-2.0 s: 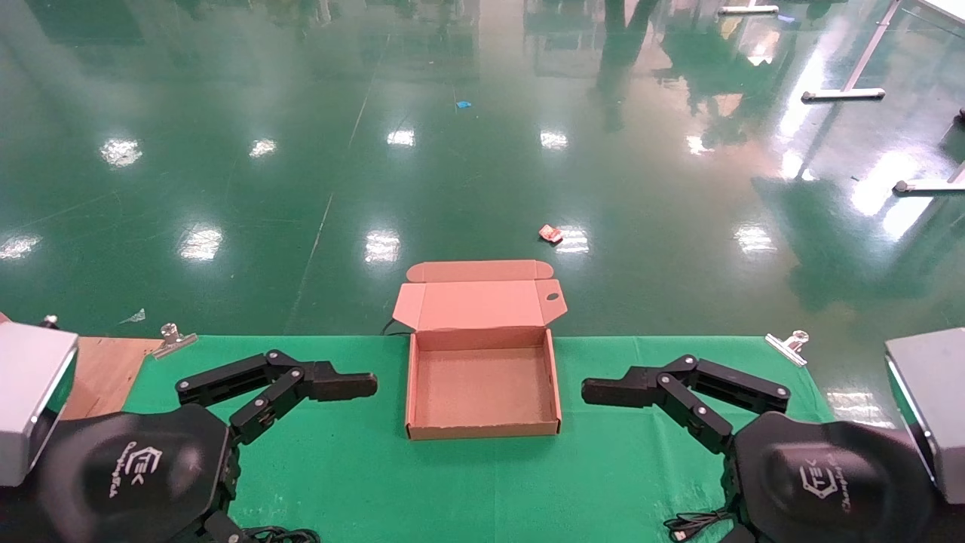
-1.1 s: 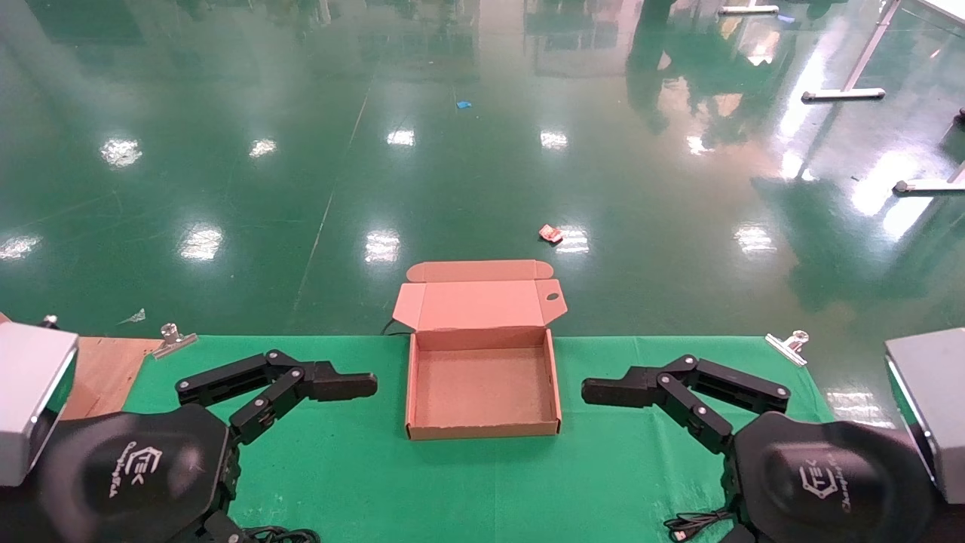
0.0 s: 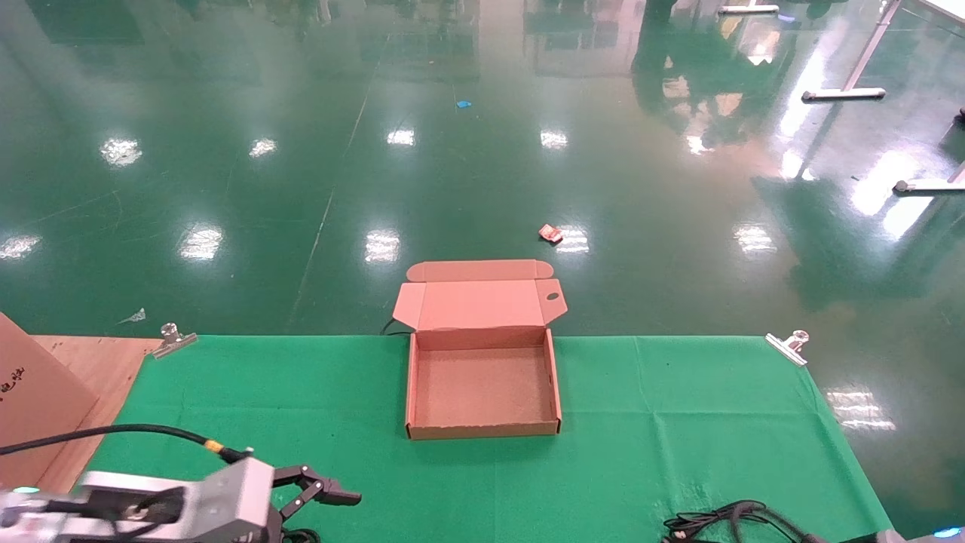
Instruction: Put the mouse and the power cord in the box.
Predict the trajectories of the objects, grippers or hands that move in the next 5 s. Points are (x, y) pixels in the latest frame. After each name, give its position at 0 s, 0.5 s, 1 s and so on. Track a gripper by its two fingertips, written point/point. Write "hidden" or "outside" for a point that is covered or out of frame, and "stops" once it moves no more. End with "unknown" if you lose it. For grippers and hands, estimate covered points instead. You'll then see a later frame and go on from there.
black power cord: (262, 540) (262, 540) (262, 540) (262, 540) (262, 540) (262, 540) (265, 512) (267, 481) (319, 401) (404, 288) (436, 275)
black wired mouse: (754, 537) (754, 537) (754, 537) (754, 537) (754, 537) (754, 537) (744, 515) (733, 491) (684, 420) (610, 318) (611, 319)
robot's left gripper: outside/(352, 500) outside/(285, 499) outside/(254, 495) outside/(256, 511) outside/(258, 519) outside/(259, 528) outside/(258, 541) (255, 510)/(261, 495) (315, 380)/(320, 366) (396, 287)/(401, 273) (420, 269)/(423, 256)
robot's right gripper: outside outside/(699, 525) outside/(692, 500) outside/(702, 502) outside/(706, 499) outside/(715, 508) (729, 533)/(722, 517) (713, 496)/(711, 491) (674, 371)/(672, 366) (618, 295)/(616, 291) (613, 300)/(611, 296)

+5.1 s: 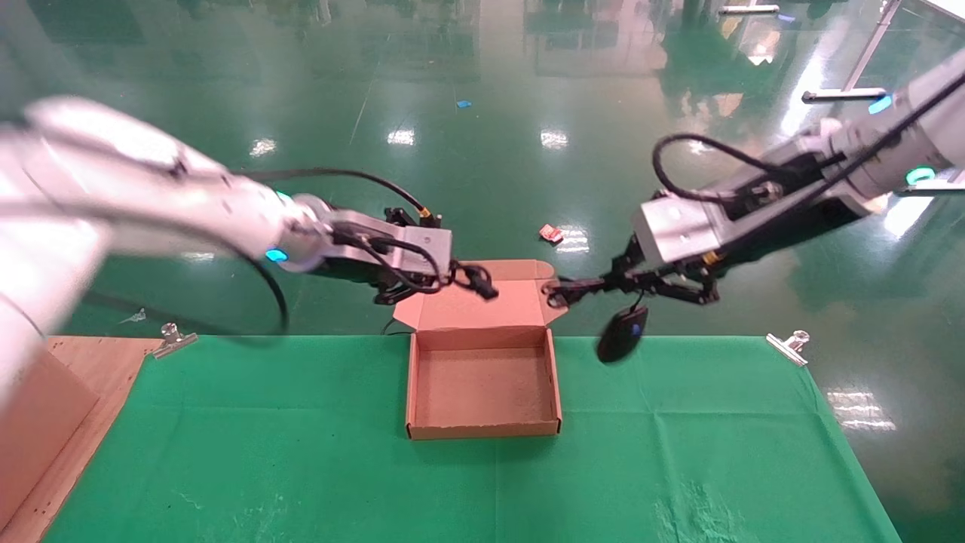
black power cord: (440, 278) (488, 321) (491, 356) (497, 379) (510, 397) stops
black wired mouse: (615, 324) (659, 400) (655, 405) (636, 404) (585, 376) (534, 348) (523, 362) (512, 376) stops
robot's left gripper: (426, 265)/(428, 253) (473, 323)/(473, 312) (483, 367)/(482, 356) (485, 371)/(483, 353) (451, 331)/(440, 299) (388, 334)/(371, 284) (363, 351)/(344, 294) (365, 353)/(345, 296) (369, 353)/(349, 295) (388, 359)/(366, 297) (393, 377)/(372, 304)
robot's right gripper: (616, 305)/(614, 301) (640, 352)/(638, 348) (649, 369)/(648, 365) (630, 374)/(628, 369) (573, 344)/(572, 340) (511, 320)/(510, 316) (495, 373)/(494, 370) (497, 379)/(495, 370) (498, 392)/(492, 365) (482, 431)/(485, 377) (483, 447)/(499, 377)

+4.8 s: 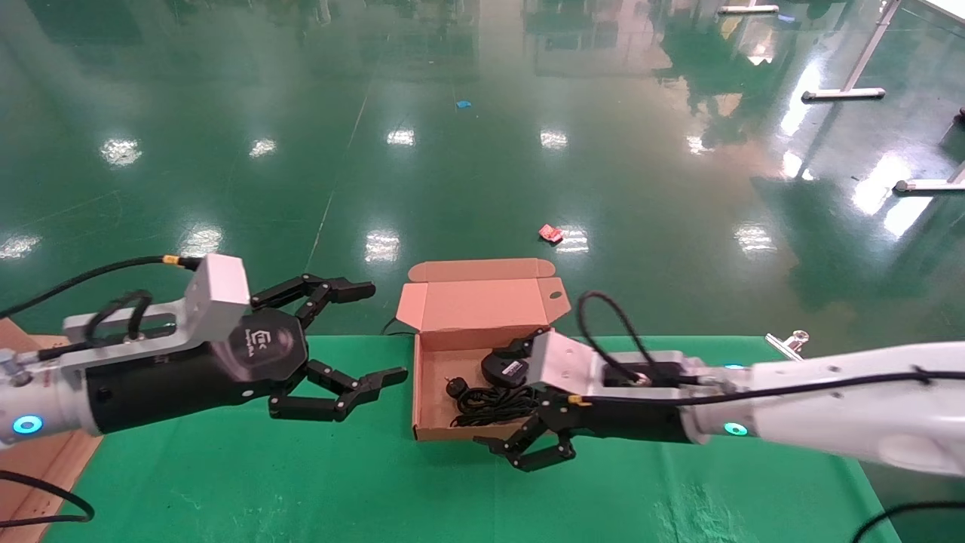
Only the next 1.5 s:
robot's left gripper: (393, 367)/(371, 300) (389, 402)/(371, 318) (369, 488)/(364, 370) outside/(361, 410)
robot's right gripper: (480, 443)/(491, 378) (498, 456)/(517, 377) (554, 512)/(565, 400) outside/(598, 440)

